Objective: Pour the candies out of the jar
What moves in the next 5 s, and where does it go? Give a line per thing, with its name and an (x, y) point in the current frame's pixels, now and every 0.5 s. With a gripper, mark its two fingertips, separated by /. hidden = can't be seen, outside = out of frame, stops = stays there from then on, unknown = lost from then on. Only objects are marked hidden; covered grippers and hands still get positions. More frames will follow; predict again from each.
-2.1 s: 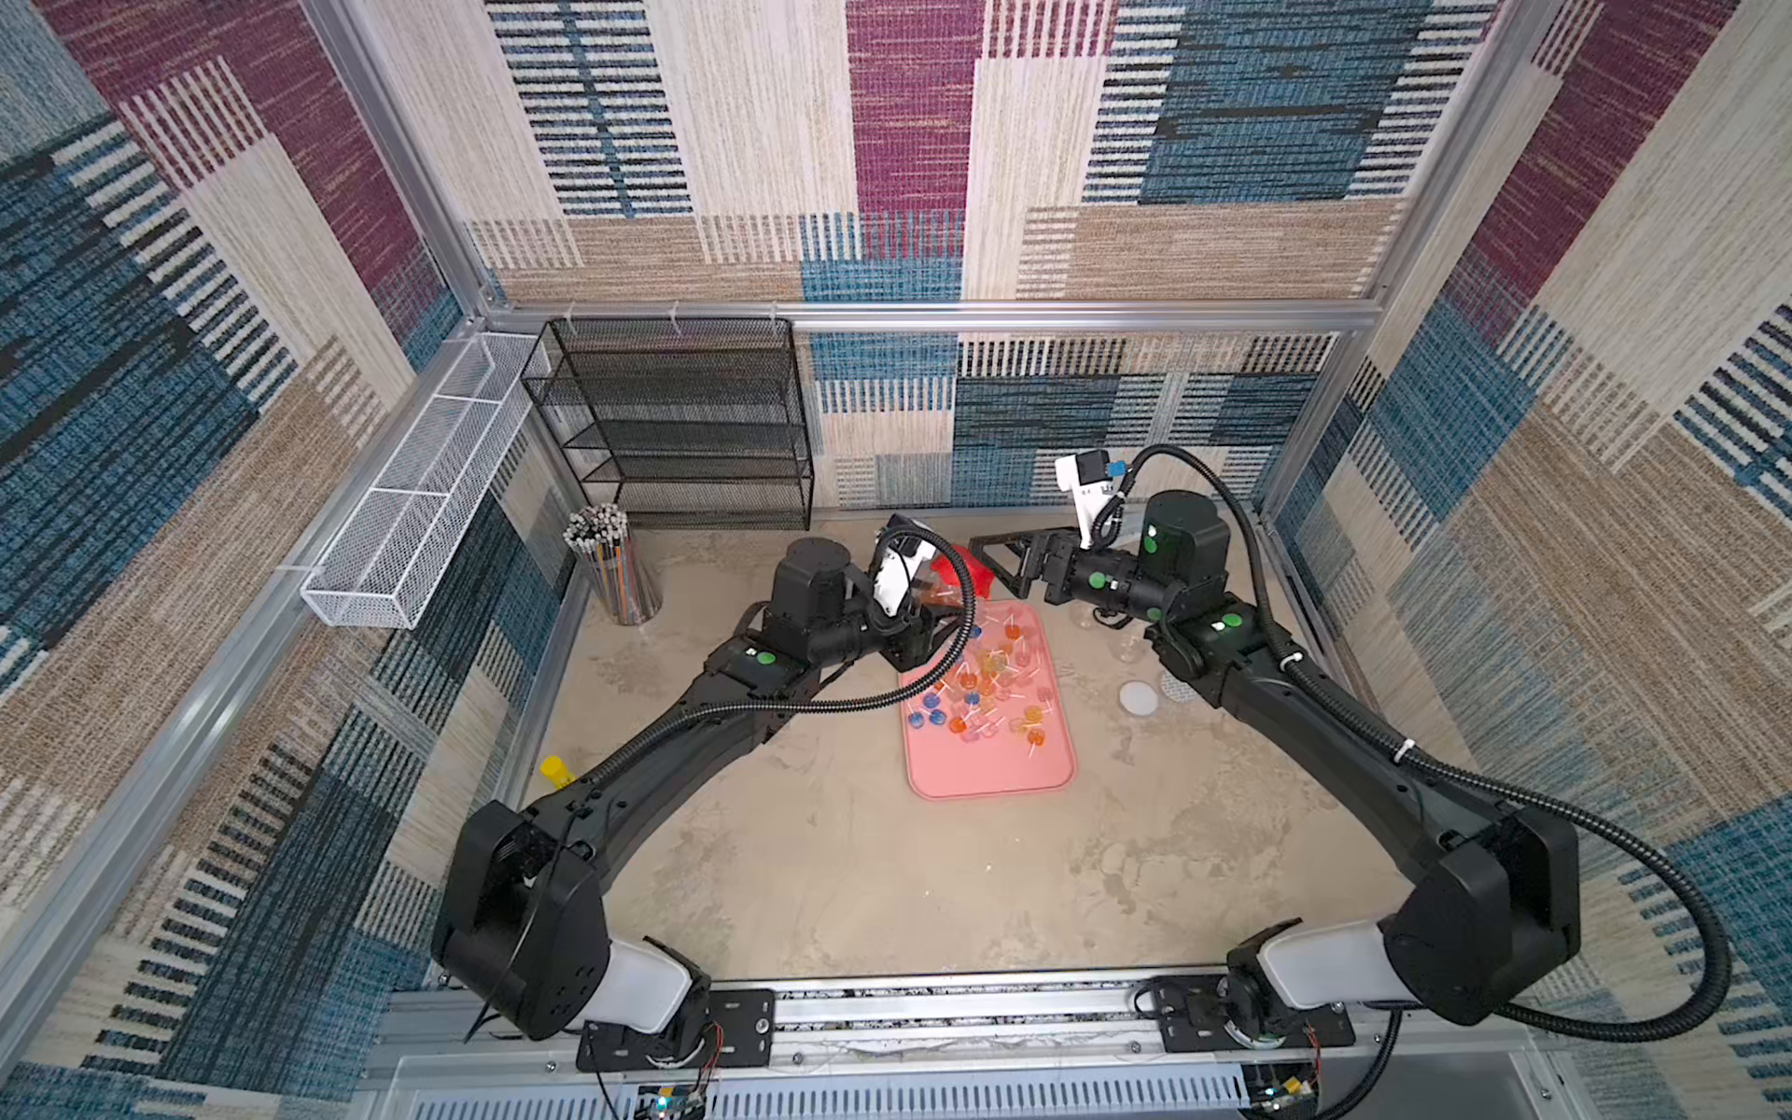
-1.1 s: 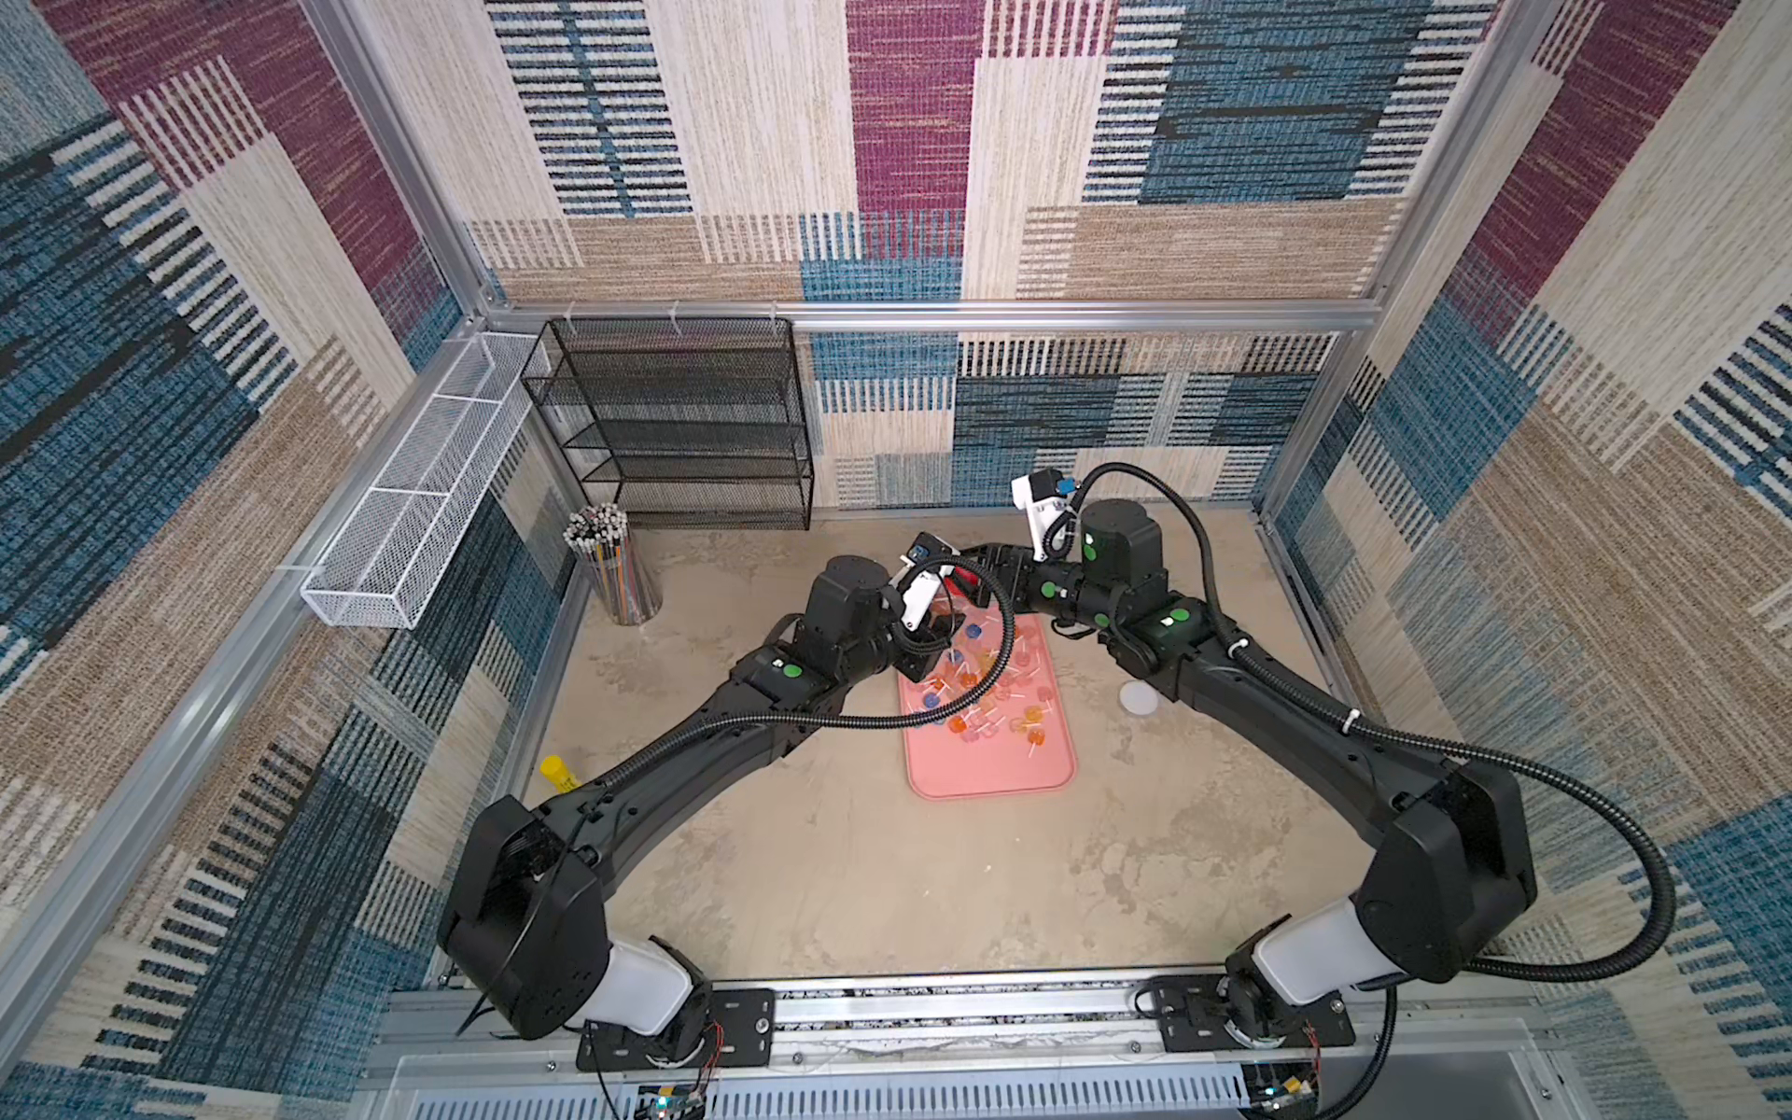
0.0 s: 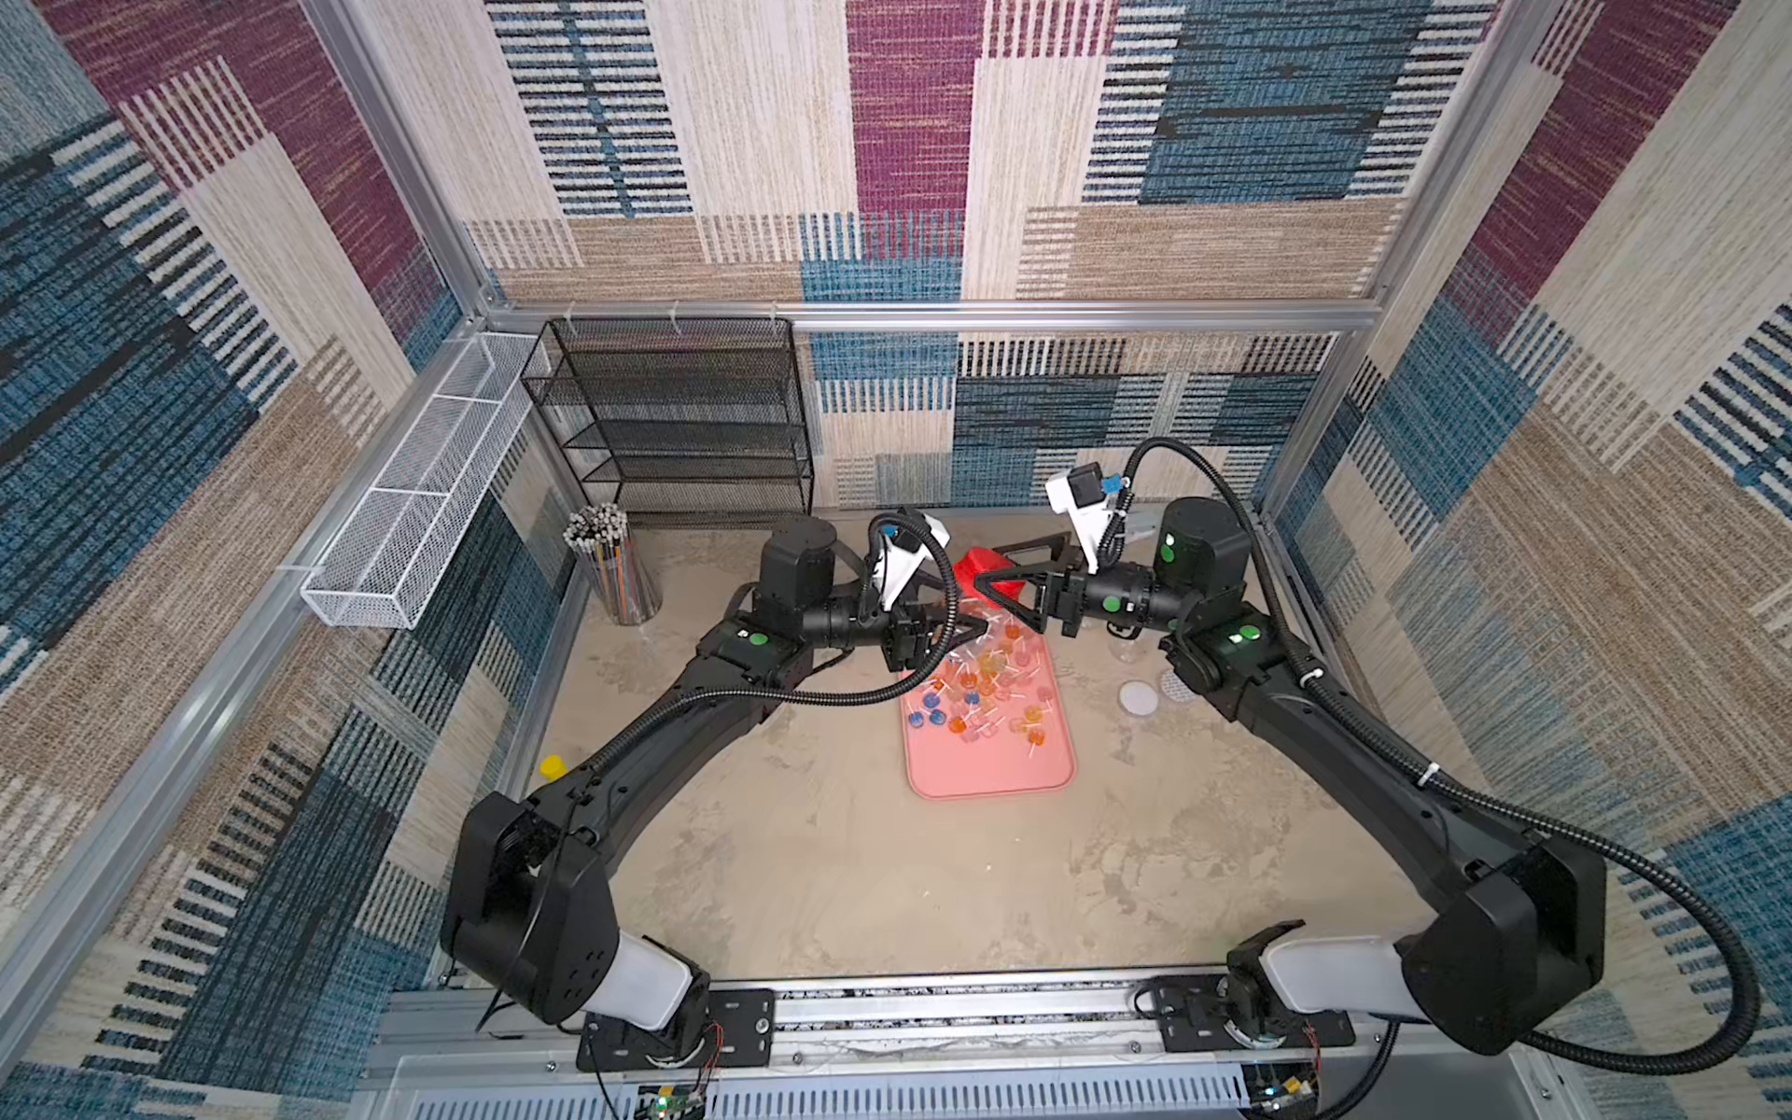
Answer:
clear plastic jar: (958, 608) (963, 610) (946, 596) (958, 599) (960, 602) (956, 602) (936, 615) (896, 641) (896, 643) (898, 644) (917, 640)
red jar lid: (983, 574) (991, 577) (972, 568) (980, 571) (988, 568) (1007, 552) (1046, 573) (1095, 694) (1105, 726) (1115, 750) (1117, 753)
robot's left gripper: (973, 601)/(987, 628) (971, 604)/(987, 631) (946, 588)/(973, 612) (944, 591)/(974, 617) (942, 588)/(973, 614) (951, 590)/(975, 618) (926, 609)/(952, 632) (894, 637)/(922, 653) stops
robot's right gripper: (974, 582)/(990, 559) (971, 573)/(994, 546) (977, 538)/(1018, 531) (949, 554)/(988, 553) (952, 556)/(978, 558) (979, 544)/(1000, 534) (1022, 549)/(1053, 540) (1081, 681)/(1123, 686) (1102, 720)/(1142, 736) (1096, 717)/(1149, 741) (1093, 615)/(1155, 642)

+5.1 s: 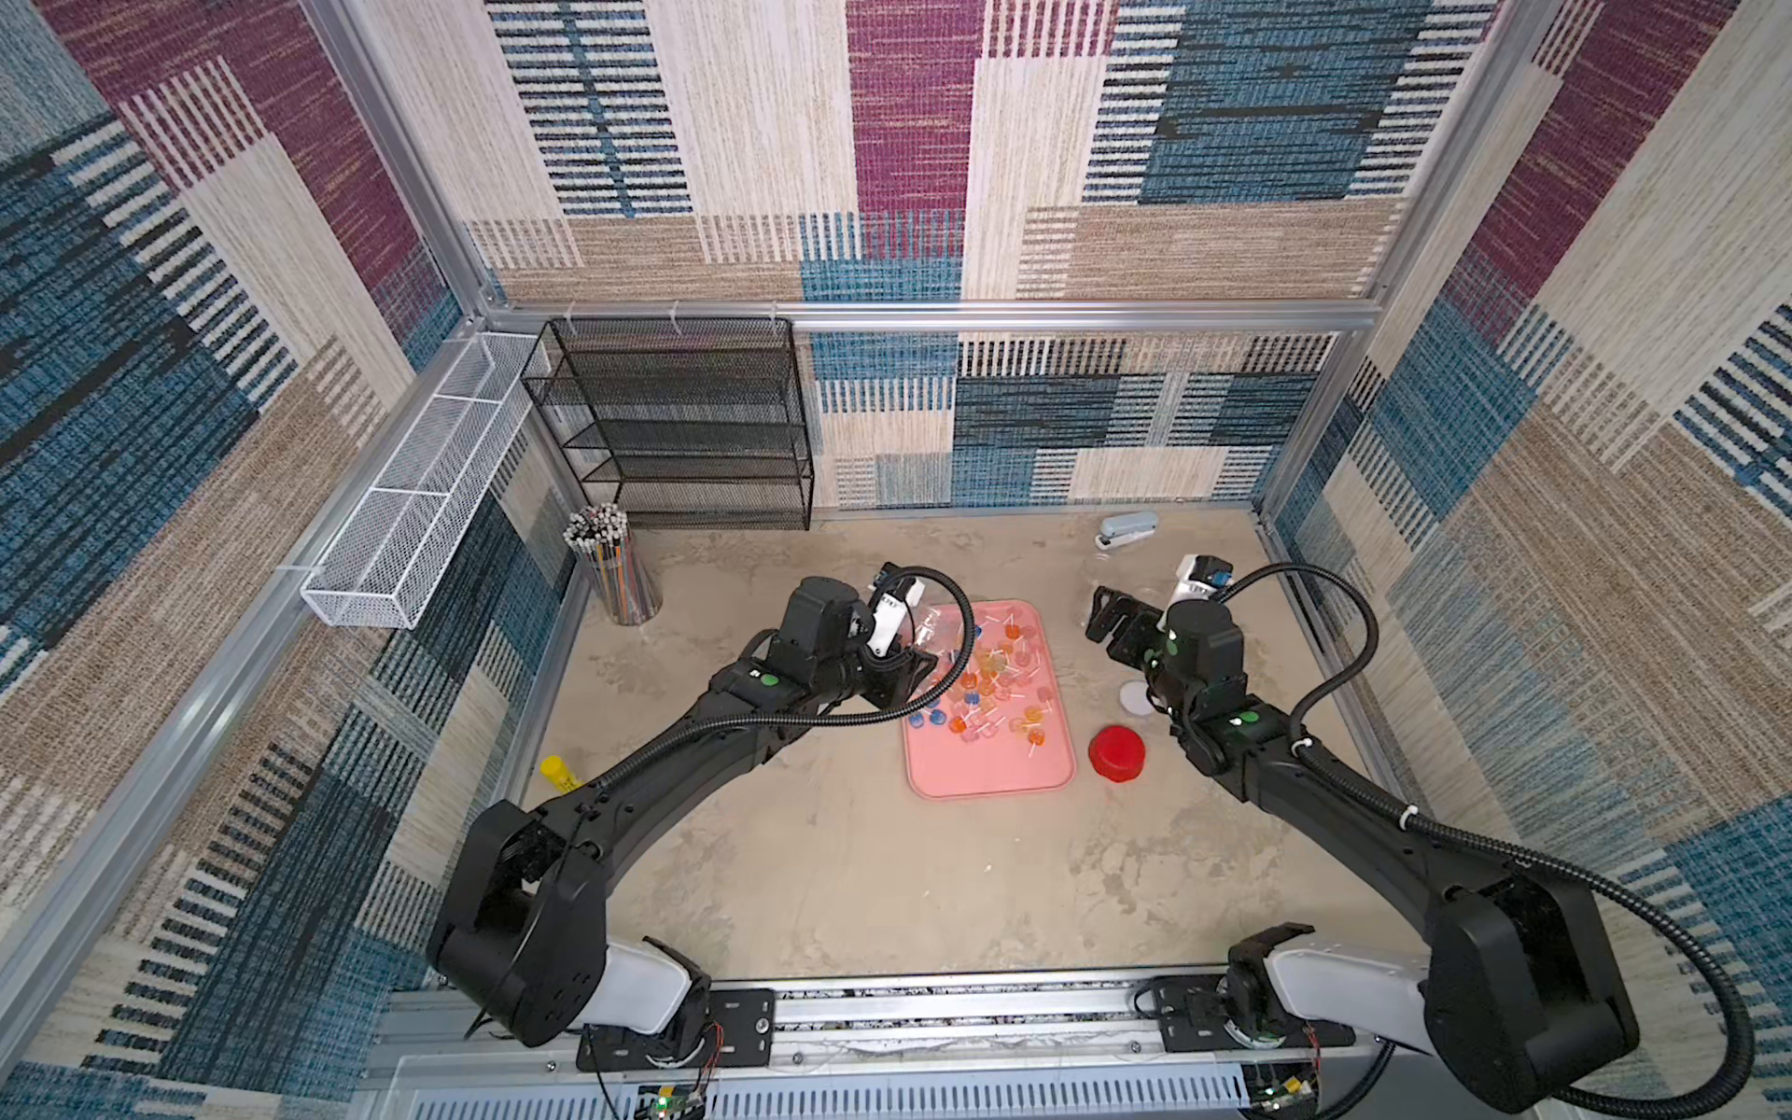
clear plastic jar: (921, 638) (994, 686) (1028, 727) (1032, 743) (1030, 753) (1028, 756) (1027, 754) (1023, 721) (979, 647) (944, 625) (935, 630)
robot's left gripper: (907, 645)/(936, 663) (954, 712)/(977, 737) (964, 726)/(977, 760) (960, 708)/(960, 745) (930, 704)/(921, 740) (931, 689)/(916, 723) (936, 684)/(921, 717) (930, 674)/(920, 709) (918, 636)/(932, 670) (899, 628)/(924, 657) (901, 631)/(927, 660)
robot's right gripper: (1100, 591)/(1163, 618) (1146, 592)/(1205, 627) (1171, 601)/(1229, 639) (1174, 602)/(1231, 641) (1174, 607)/(1230, 647) (1174, 607)/(1229, 648) (1174, 606)/(1229, 647) (1173, 593)/(1227, 632) (1122, 548)/(1175, 571) (1000, 583)/(1031, 588) (951, 628)/(975, 632)

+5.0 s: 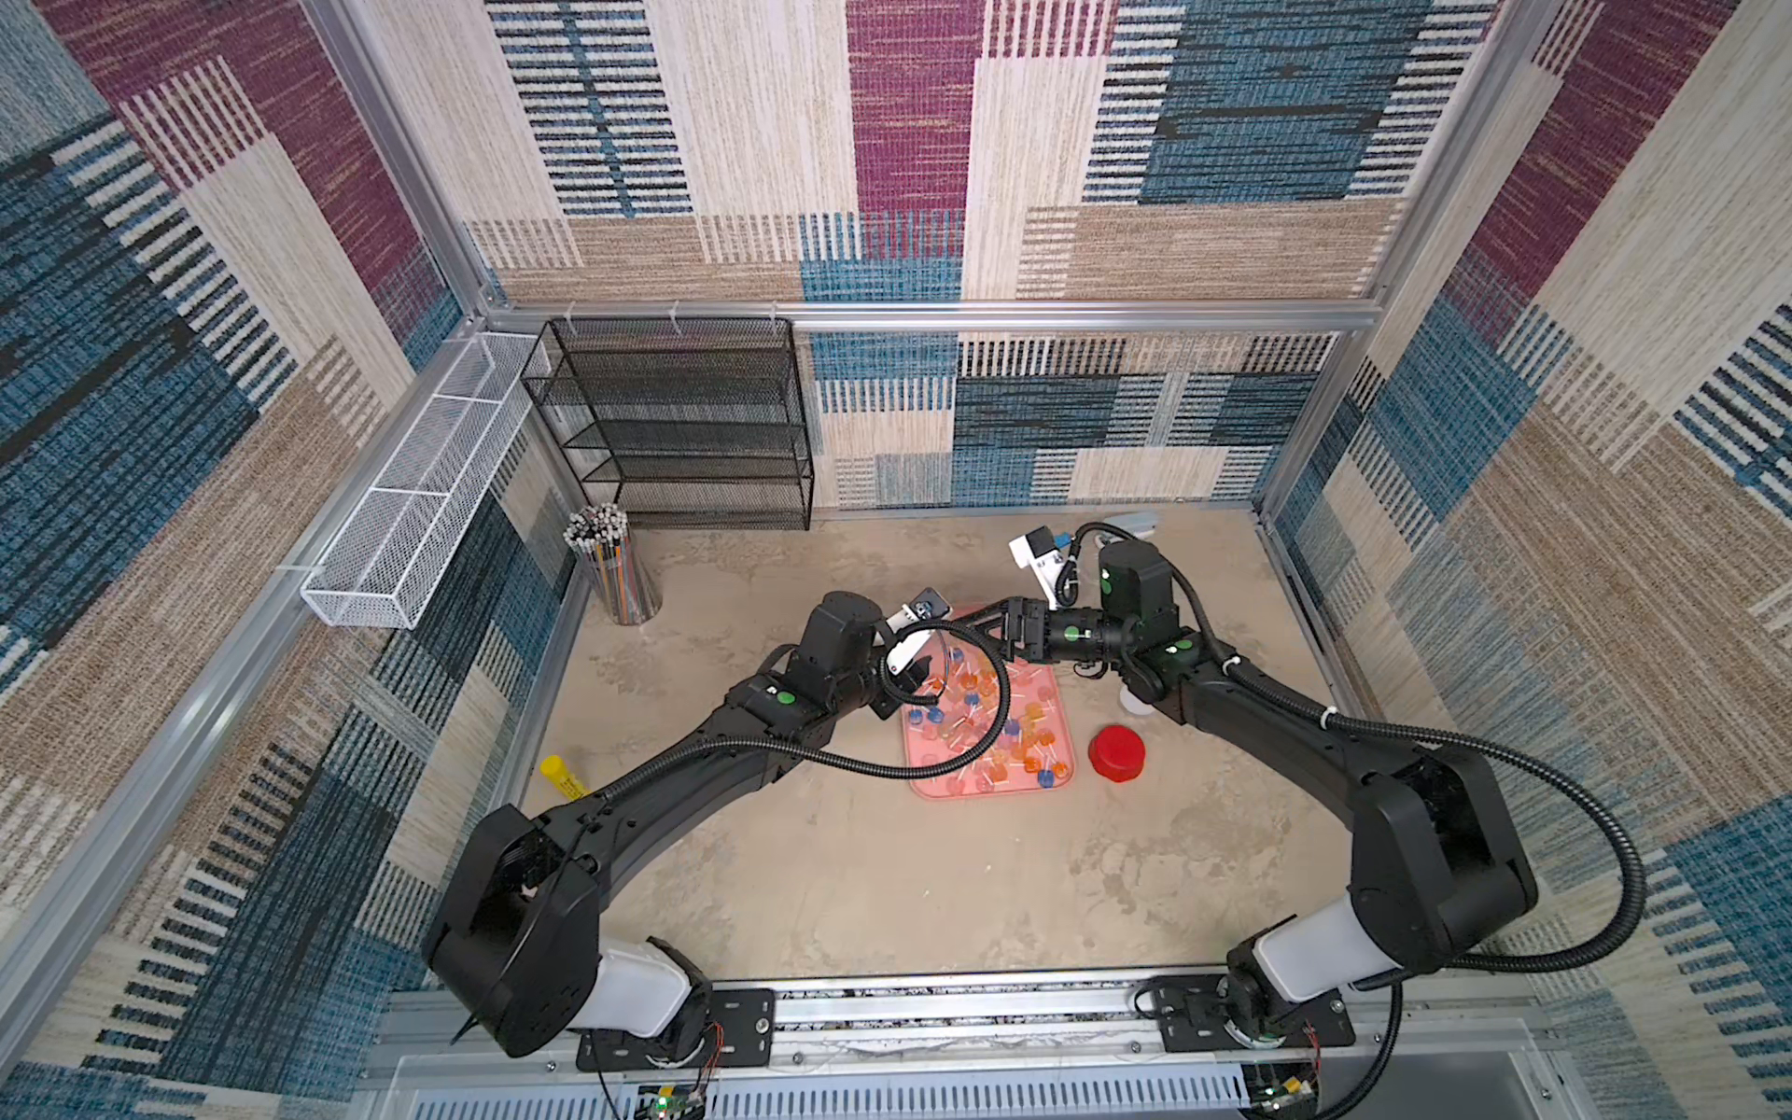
clear plastic jar: (935, 630) (944, 630) (946, 627) (956, 627) (1019, 631) (1082, 652) (1102, 670) stops
robot's left gripper: (901, 631)/(927, 660) (915, 633)/(939, 662) (917, 631)/(942, 661) (902, 621)/(950, 679) (833, 615)/(896, 653) (789, 613)/(858, 631) (786, 616)/(855, 632) (780, 618)/(850, 633) (735, 629)/(808, 637) (696, 662)/(767, 663) (689, 690)/(758, 688)
robot's right gripper: (951, 628)/(975, 632) (921, 635)/(943, 642) (924, 633)/(942, 639) (925, 625)/(942, 628) (1002, 603)/(1032, 610) (1088, 633)/(1133, 640) (1088, 652)/(1135, 659) (1077, 642)/(1137, 652) (1179, 598)/(1245, 627) (1230, 666)/(1292, 704) (1207, 647)/(1278, 671)

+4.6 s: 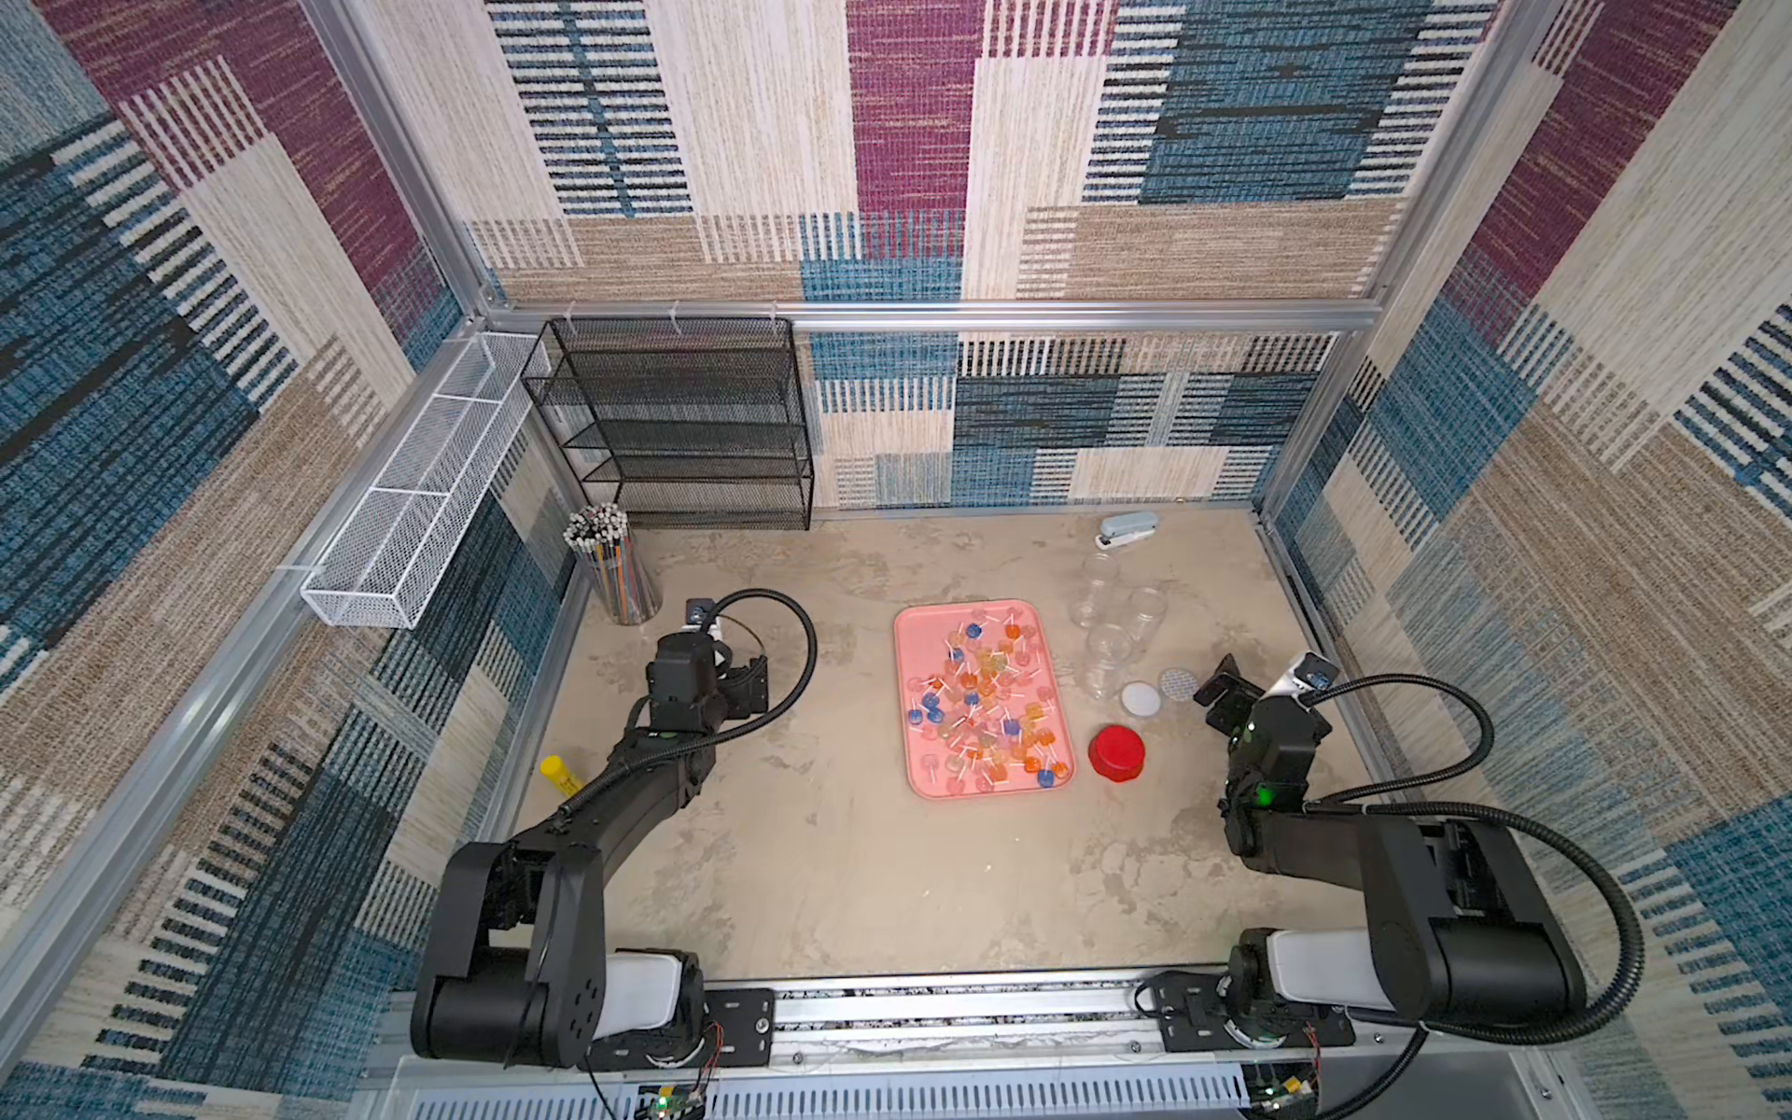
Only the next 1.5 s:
robot's right gripper: (1230, 658)/(1297, 697) (1199, 645)/(1271, 667) (1167, 651)/(1240, 660) (1153, 648)/(1225, 649)

